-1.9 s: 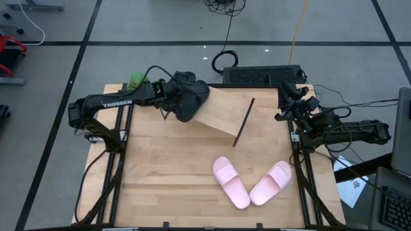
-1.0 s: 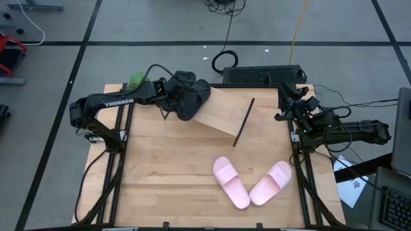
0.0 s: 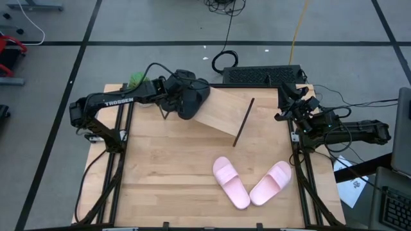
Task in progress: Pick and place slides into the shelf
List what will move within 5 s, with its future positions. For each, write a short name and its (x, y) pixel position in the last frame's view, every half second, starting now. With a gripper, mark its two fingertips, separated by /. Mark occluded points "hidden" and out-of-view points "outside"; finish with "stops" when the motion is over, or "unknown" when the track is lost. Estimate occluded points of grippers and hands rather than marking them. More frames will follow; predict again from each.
robot's left gripper: (192, 89)/(192, 89) (190, 89)/(190, 91) (191, 86)/(191, 91) (191, 84)/(192, 91) (164, 63)/(170, 72) (144, 75)/(150, 84) (148, 80)/(153, 89) stops
robot's right gripper: (278, 86)/(281, 83) (278, 86)/(281, 83) (278, 86)/(281, 83) (278, 86)/(281, 83) (277, 91)/(279, 86) (251, 125)/(251, 117) (243, 167)/(242, 160) (242, 186)/(243, 180) (242, 186)/(244, 181) (238, 180)/(239, 175) (238, 181)/(239, 177)

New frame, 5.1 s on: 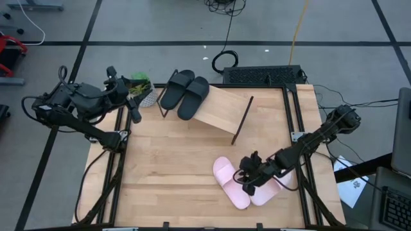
pink slide sandal: (231, 182) (231, 182) (231, 182) (231, 182) (230, 181) (229, 179) (228, 181) (224, 181) (218, 151) (211, 114) (205, 76)
robot's right gripper: (238, 181)/(239, 176) (237, 178)/(239, 174) (236, 180)/(238, 175) (237, 178)/(238, 173) (235, 175)/(237, 171) (232, 175)/(234, 171) (231, 173)/(231, 172) (227, 172)/(227, 172) (223, 144)/(224, 144) (227, 91)/(228, 91) (218, 74)/(218, 74)

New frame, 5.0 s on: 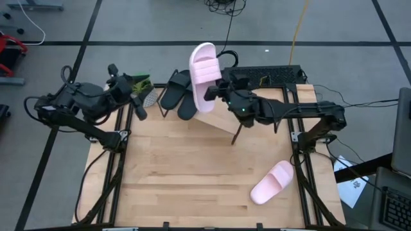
pink slide sandal: (205, 76) (205, 65) (204, 58) (202, 59) (199, 59) (197, 60) (196, 60) (195, 61) (194, 62) (194, 64) (191, 67)
robot's left gripper: (150, 76)/(156, 85) (176, 80)/(182, 90) (188, 73)/(195, 81) (188, 65)/(196, 73) (190, 65)/(197, 74) (186, 62)/(193, 70) (185, 59)/(191, 67) (185, 55)/(191, 62) (187, 58)/(187, 58) stops
robot's right gripper: (218, 74)/(218, 74) (217, 63)/(217, 63) (218, 56)/(218, 56) (213, 58)/(213, 58) (211, 59)/(212, 59) (210, 60)/(210, 60) (209, 62)/(209, 62) (208, 62)/(208, 62) (207, 63)/(208, 63) (206, 65)/(208, 64) (201, 72)/(203, 71)

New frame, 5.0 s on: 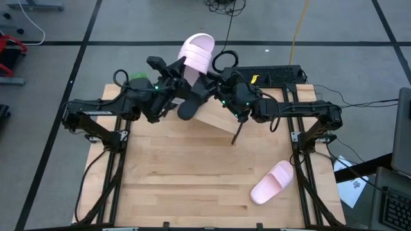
pink slide sandal: (191, 67) (180, 65) (183, 74) (209, 88) (220, 97) (221, 102) (221, 107) stops
robot's left gripper: (186, 58)/(186, 58) (177, 51)/(177, 51) (176, 57)/(176, 57) (197, 74)/(197, 74) (215, 84)/(215, 84) (217, 91)/(217, 91) (215, 93)/(215, 93) (217, 98)/(217, 98) (214, 97)/(214, 97) stops
robot's right gripper: (201, 72)/(203, 71) (189, 94)/(190, 92) (200, 90)/(202, 87) (240, 60)/(243, 57) (265, 52)/(269, 50) (261, 57)/(264, 54) stops

